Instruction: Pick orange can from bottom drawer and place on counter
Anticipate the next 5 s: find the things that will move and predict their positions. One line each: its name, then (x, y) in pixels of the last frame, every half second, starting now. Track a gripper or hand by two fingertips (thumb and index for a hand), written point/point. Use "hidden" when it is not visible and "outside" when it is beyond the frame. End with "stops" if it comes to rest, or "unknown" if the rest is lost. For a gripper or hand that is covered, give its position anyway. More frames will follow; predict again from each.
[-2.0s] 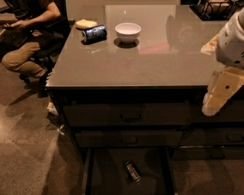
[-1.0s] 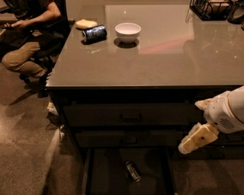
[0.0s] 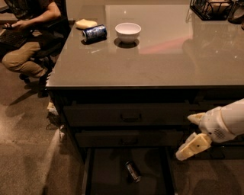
robot gripper: (178, 158)/(188, 118) (174, 164)/(182, 128) (169, 172)/(174, 141) (166, 172)/(171, 142) (157, 174)/(164, 146) (153, 178)/(160, 152) (147, 182)/(156, 157) (145, 182)/(154, 158) (143, 181)/(152, 159) (138, 182)/(149, 160) (132, 184)/(145, 161)

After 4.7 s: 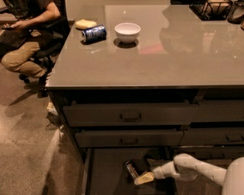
orange can: (133, 171) (133, 171) (133, 171) (133, 171) (132, 172) (128, 175) (125, 176) (129, 173) (135, 167) (137, 165) (143, 163)
robot gripper: (136, 183)/(148, 160) (130, 185)/(143, 162) (125, 187)/(138, 164) (123, 185)/(136, 163) (120, 184)/(133, 163) (119, 181)/(128, 167) (120, 179)/(125, 169) (124, 176)/(128, 166) (130, 170)/(133, 160) (133, 169)/(134, 157) (140, 168)/(141, 155)
human hand on the right: (8, 26)/(3, 29) (7, 25)/(3, 28) (8, 26)/(3, 28) (11, 24)/(7, 28) (18, 22)/(16, 29) (14, 21)/(10, 28) outside outside outside outside outside

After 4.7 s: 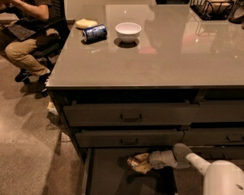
orange can: (138, 165) (146, 163) (154, 161) (160, 156) (164, 152) (170, 147) (181, 138) (189, 131) (198, 125) (212, 115) (226, 105)
robot gripper: (134, 168)/(135, 157) (143, 167)/(144, 154) (153, 166)/(152, 151) (157, 161)/(157, 146) (160, 157)/(161, 142) (165, 153)/(167, 138) (176, 145)/(178, 128) (183, 139)/(186, 121) (192, 132)/(195, 114) (204, 123)/(209, 104) (217, 114)/(223, 94)

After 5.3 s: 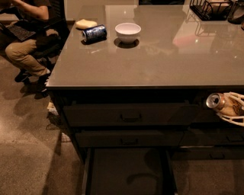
orange can: (226, 105) (226, 94) (226, 75) (218, 56) (209, 46) (202, 40) (189, 35) (180, 42) (174, 47) (171, 50) (169, 53)
robot gripper: (217, 114)/(224, 94) (218, 104)/(224, 83) (219, 85)/(223, 62) (213, 69)/(213, 45) (204, 58)/(202, 34) (197, 52)/(197, 28) (185, 46)/(187, 22) (176, 50)/(177, 29) (169, 53)/(170, 34) (166, 56)/(167, 38) (164, 58)/(165, 41)

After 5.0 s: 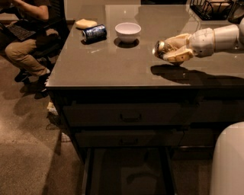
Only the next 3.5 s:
orange can: (169, 53) (169, 53) (168, 53) (167, 54) (165, 57) (163, 58) stops
robot gripper: (164, 58)/(165, 41) (163, 58)/(164, 42) (163, 58)/(164, 42) (163, 61)/(164, 42) (166, 66)/(167, 37) (169, 70)/(169, 35) (170, 70)/(171, 34) (180, 67)/(186, 29)

